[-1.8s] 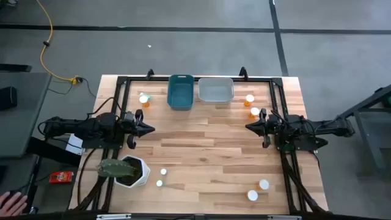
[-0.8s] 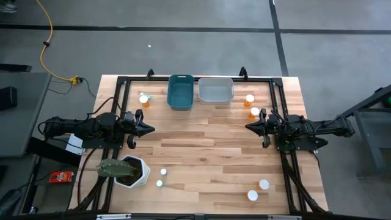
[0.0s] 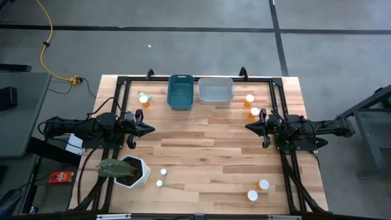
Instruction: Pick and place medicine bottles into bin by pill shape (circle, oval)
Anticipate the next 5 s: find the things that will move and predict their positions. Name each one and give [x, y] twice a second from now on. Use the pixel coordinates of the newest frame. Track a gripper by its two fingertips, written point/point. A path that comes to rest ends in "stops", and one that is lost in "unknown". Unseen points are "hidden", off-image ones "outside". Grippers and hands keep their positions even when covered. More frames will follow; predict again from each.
robot's left gripper: [155, 130]/[155, 130] [155, 130]/[155, 130] [155, 130]/[155, 130] [155, 130]/[155, 130] [155, 130]/[155, 130] [155, 130]/[155, 130] [155, 130]/[155, 130] [155, 130]/[155, 130] [155, 130]/[155, 130] [155, 130]/[155, 130] [152, 123]/[152, 123]
robot's right gripper: [245, 127]/[245, 127] [245, 127]/[245, 127] [245, 127]/[245, 127] [245, 127]/[245, 127] [245, 127]/[245, 127] [245, 127]/[245, 127] [245, 127]/[245, 127] [245, 127]/[245, 127] [253, 113]/[253, 113] [260, 100]/[260, 100] [245, 99]/[245, 99]

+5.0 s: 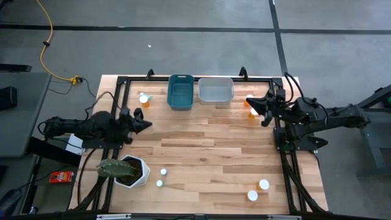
orange pill bottle with white cap: [254, 113] [254, 113] [254, 113] [254, 113] [254, 113] [254, 113] [254, 113] [252, 113] [245, 113] [236, 113] [222, 116]
robot's left gripper: [152, 123]/[152, 123] [149, 101]/[148, 105] [155, 96]/[156, 106] [155, 96]/[156, 105] [155, 96]/[156, 105] [155, 96]/[156, 105] [155, 96]/[156, 105] [155, 96]/[156, 105] [155, 96]/[156, 105] [155, 96]/[156, 106] [161, 102]/[162, 112]
robot's right gripper: [245, 99]/[245, 99] [242, 99]/[242, 99] [242, 99]/[242, 99] [241, 96]/[244, 93] [252, 101]/[263, 99] [250, 108]/[262, 106] [248, 113]/[259, 110] [248, 114]/[259, 112] [250, 113]/[256, 112] [232, 114]/[237, 111] [219, 120]/[221, 114]

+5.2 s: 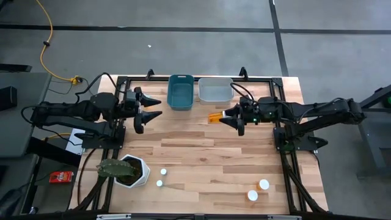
orange pill bottle with white cap: [216, 117] hidden hidden [223, 88] stops
robot's right gripper: [219, 120]/[220, 114] [219, 100]/[223, 95] [220, 86]/[226, 83] [220, 88]/[226, 86] [220, 88]/[227, 87] [219, 87]/[228, 85] [216, 90]/[224, 83] [227, 111]/[230, 102] [230, 111]/[232, 102] [230, 107]/[234, 99] [242, 153]/[243, 145]

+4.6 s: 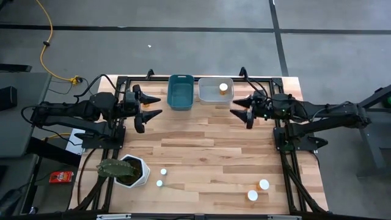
orange pill bottle with white cap: [263, 185] [263, 185] [263, 185] [263, 185] [263, 185] [263, 185] [263, 183] [242, 143] [213, 123] [210, 121] hidden
robot's left gripper: [161, 100]/[163, 110] [161, 100]/[163, 110] [161, 100]/[163, 110] [161, 100]/[163, 110] [161, 100]/[163, 110] [161, 100]/[163, 110] [161, 100]/[163, 110] [164, 101]/[166, 111] [172, 106]/[172, 116] stops
robot's right gripper: [230, 111]/[232, 103] [249, 163]/[250, 153] [265, 188]/[267, 177] [264, 191]/[267, 177] [264, 192]/[265, 179] [263, 190]/[265, 177] [266, 184]/[267, 177] [243, 143]/[247, 137] [216, 127]/[217, 118] [215, 126]/[216, 117] [215, 94]/[218, 88]

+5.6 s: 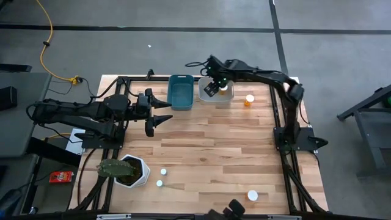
robot's left gripper: [172, 105]/[173, 116] [172, 105]/[173, 116] [172, 105]/[173, 116] [172, 106]/[173, 116] [172, 105]/[173, 115] [172, 104]/[173, 115] [170, 99]/[173, 108] [154, 87]/[161, 95] [140, 92]/[151, 98] [139, 99]/[150, 103] [140, 99]/[149, 102]
robot's right gripper: [212, 90]/[217, 86] [213, 94]/[218, 91] [211, 95]/[218, 90] [211, 91]/[216, 83] [221, 111]/[223, 102] [224, 115]/[225, 104] stops

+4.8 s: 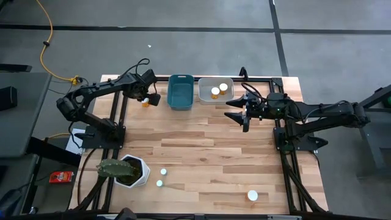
orange pill bottle with white cap: [145, 101] [145, 102] [147, 103] [147, 103] [148, 104] [148, 105] [148, 105] [148, 105] [149, 105] [152, 106] [158, 109]
robot's left gripper: [140, 98]/[150, 101] [140, 100]/[148, 102] [142, 100]/[148, 102] [142, 94]/[146, 96] [143, 97]/[148, 99] [143, 98]/[153, 103] [143, 101]/[153, 105] [144, 100]/[154, 105] [145, 102]/[152, 105] [147, 102]/[153, 104] [158, 110]/[162, 113]

